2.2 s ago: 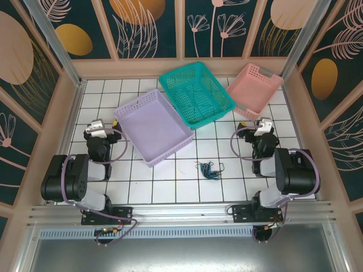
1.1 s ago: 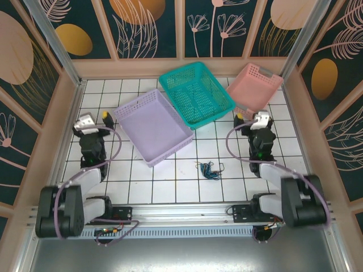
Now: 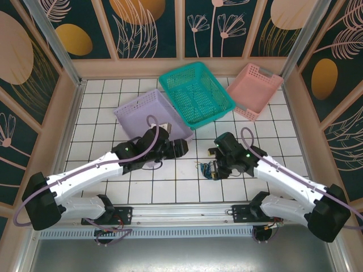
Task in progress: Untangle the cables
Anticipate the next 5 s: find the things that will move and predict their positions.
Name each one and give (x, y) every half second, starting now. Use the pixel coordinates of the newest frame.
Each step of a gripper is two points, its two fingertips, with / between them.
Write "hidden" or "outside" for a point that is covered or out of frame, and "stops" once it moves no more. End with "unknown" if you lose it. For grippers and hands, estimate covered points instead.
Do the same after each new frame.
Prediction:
purple plastic basket: (154, 127) (150, 122) (147, 117) (144, 113) stops
blue cable: (209, 171) (210, 169) (211, 167) (212, 164) (215, 142) (206, 127) (198, 128) (197, 138) (199, 132) (200, 126) (198, 126)
yellow cable: (205, 169) (206, 166) (208, 163) (209, 160) (213, 140) (203, 125) (196, 126) (195, 137) (196, 132) (197, 126) (196, 126)
black cable: (212, 171) (213, 168) (214, 166) (214, 164) (217, 143) (208, 128) (200, 128) (199, 138) (201, 132) (202, 126) (200, 126)
robot's left gripper: (173, 148)/(186, 146) (182, 172)/(192, 170) (169, 161)/(178, 156) (145, 150)/(153, 143) (144, 143)/(154, 132) (182, 133)/(191, 118) (191, 133)/(198, 120) (194, 126)/(195, 125) (193, 127)/(193, 126) (194, 120)/(195, 120) (194, 122)/(195, 121)
robot's right gripper: (210, 156)/(213, 173) (213, 165)/(216, 180) (213, 169)/(215, 182) (217, 170)/(217, 171) (224, 146)/(224, 147) (212, 123)/(213, 124) (204, 123)/(205, 124) (206, 129)/(206, 129) (209, 134)/(209, 142) (207, 129)/(223, 125) (196, 131)/(204, 124)

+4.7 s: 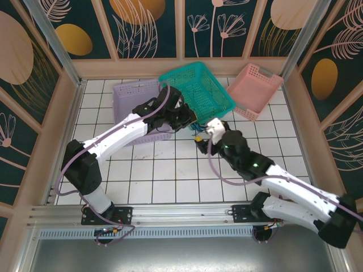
blue cable: (199, 128) (198, 124) (194, 129) (196, 133) (197, 136) (197, 140) (197, 144) (199, 149) (198, 153) (196, 156) (196, 156)
yellow cable: (197, 127) (196, 125) (192, 130) (194, 135) (195, 138) (193, 142) (190, 146) (184, 152) (182, 157) (181, 160) (181, 160)
black cable: (201, 128) (199, 125) (195, 130) (198, 134) (199, 137) (199, 140) (202, 144) (208, 148) (207, 152) (205, 156) (205, 156)
robot's left gripper: (194, 120)/(195, 119) (195, 119)/(196, 119) (191, 114)/(199, 108) (183, 125)/(189, 121) (192, 134)/(197, 132) (194, 136)/(194, 136) (181, 144)/(181, 144) (173, 149)/(173, 149) (173, 152)/(173, 152) (176, 153)/(176, 153) (176, 154)/(176, 154)
robot's right gripper: (199, 136)/(215, 124) (198, 128)/(199, 127) (193, 133)/(193, 133) (199, 135)/(199, 135) (198, 137)/(198, 137) (200, 140)/(201, 140) (208, 143)/(208, 143) (221, 146)/(221, 147) (223, 156)/(225, 158) (220, 152)/(227, 157) (215, 159)/(217, 165)

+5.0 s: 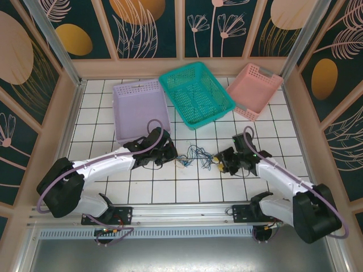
blue cable: (196, 156) (192, 158) (188, 159) (186, 160) (186, 161) (187, 161) (192, 158) (205, 152) (214, 151) (219, 151) (220, 151)
yellow cable: (181, 160) (180, 161) (178, 163) (178, 163) (178, 163) (179, 163) (175, 159) (169, 156) (173, 154) (183, 145) (186, 141)
black cable: (205, 156) (200, 157) (195, 158) (192, 158) (192, 158) (192, 158) (199, 155) (212, 151) (221, 150) (228, 149) (229, 149)
robot's left gripper: (176, 154)/(176, 154) (177, 155)/(180, 154) (167, 159)/(172, 157) (172, 162)/(177, 159) (174, 155)/(178, 154) (176, 155)/(176, 155) (171, 152)/(171, 152) (161, 148)/(161, 148) (165, 147)/(165, 147) (176, 137)/(176, 137) (184, 133)/(184, 133)
robot's right gripper: (215, 159)/(218, 165) (193, 152)/(198, 161) (191, 158)/(194, 162) (193, 160)/(194, 161) (194, 160)/(195, 161) (194, 160)/(195, 161) (200, 157)/(200, 157) (220, 154)/(220, 154) (224, 151)/(228, 154) (202, 126)/(209, 136) (193, 132)/(195, 136)

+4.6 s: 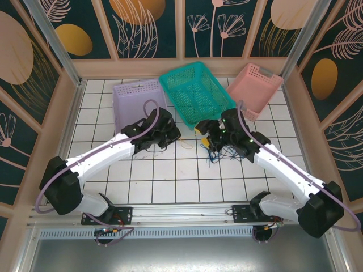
yellow cable: (185, 143) (187, 140) (188, 138) (189, 136) (188, 134) (189, 128) (190, 122) (188, 127) (189, 129) (197, 119) (204, 109)
robot's left gripper: (178, 134)/(178, 134) (184, 132)/(184, 132) (171, 128)/(179, 117) (173, 130)/(179, 120) (177, 124)/(179, 120) (169, 118)/(169, 118) (149, 119)/(149, 119) (146, 124)/(146, 124) (147, 125)/(147, 125) (147, 123)/(147, 123) (146, 117)/(148, 104)
robot's right gripper: (196, 129)/(202, 139) (194, 134)/(194, 134) (195, 131)/(196, 131) (195, 128)/(195, 129) (195, 128)/(195, 128) (201, 122)/(201, 122) (227, 118)/(227, 119) (231, 127)/(231, 127) (233, 127)/(233, 127) (233, 128)/(233, 128) (225, 103)/(225, 104)

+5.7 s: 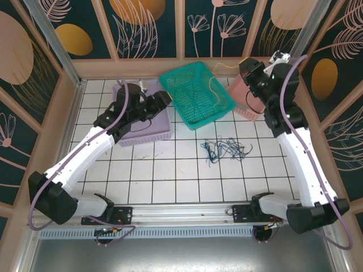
blue cable: (220, 151) (220, 151) (220, 151) (220, 151) (220, 151) (220, 151) (218, 146) (211, 146) stops
yellow cable: (218, 80) (256, 71) (250, 94) stops
black cable: (229, 149) (229, 149) (229, 149) (229, 149) (229, 149) (229, 149) (225, 144) (218, 144) (216, 144) (213, 143) (211, 144)
robot's left gripper: (161, 105)/(169, 98) (173, 116)/(181, 112) (171, 119)/(181, 115) (173, 129)/(181, 125) (179, 141)/(186, 139) (180, 141)/(186, 139) (179, 138)/(188, 135) (185, 130)/(194, 132) (188, 127)/(200, 135) (196, 129)/(196, 129) (198, 129)/(198, 129)
robot's right gripper: (242, 61)/(243, 61) (272, 52)/(273, 52) (255, 83)/(259, 90) (232, 114)/(236, 121) (218, 143)/(221, 152) (212, 140)/(212, 146) (205, 125)/(205, 125) (206, 122)/(206, 122) (200, 125)/(201, 125) (200, 124)/(202, 127) (219, 142)/(223, 158)

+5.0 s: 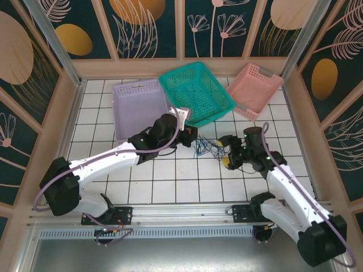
blue cable: (209, 148) (207, 149) (217, 149) (221, 148) (200, 144) (198, 144) (201, 144) (210, 144) (223, 144) (231, 146) (233, 147)
black cable: (211, 144) (208, 144) (199, 140) (189, 136) (173, 131) (175, 130) (170, 125) (166, 121) (165, 117) (155, 112) (142, 105)
robot's left gripper: (198, 129)/(198, 129) (198, 129)/(198, 129) (174, 126)/(174, 126) (154, 122)/(154, 122) (141, 117)/(141, 117) (156, 113)/(156, 113) (148, 108)/(148, 108) (137, 109)/(137, 109) (118, 92)/(118, 92) (111, 88)/(111, 88) (90, 79)/(90, 79)
robot's right gripper: (218, 143)/(222, 158) (201, 146)/(203, 152) (223, 141)/(223, 143) (235, 150)/(237, 154) (245, 154)/(246, 156) (198, 142)/(208, 152) (197, 141)/(203, 146) (229, 145)/(230, 145) (239, 148)/(241, 151) (243, 148)/(243, 149) (245, 147)/(247, 150)

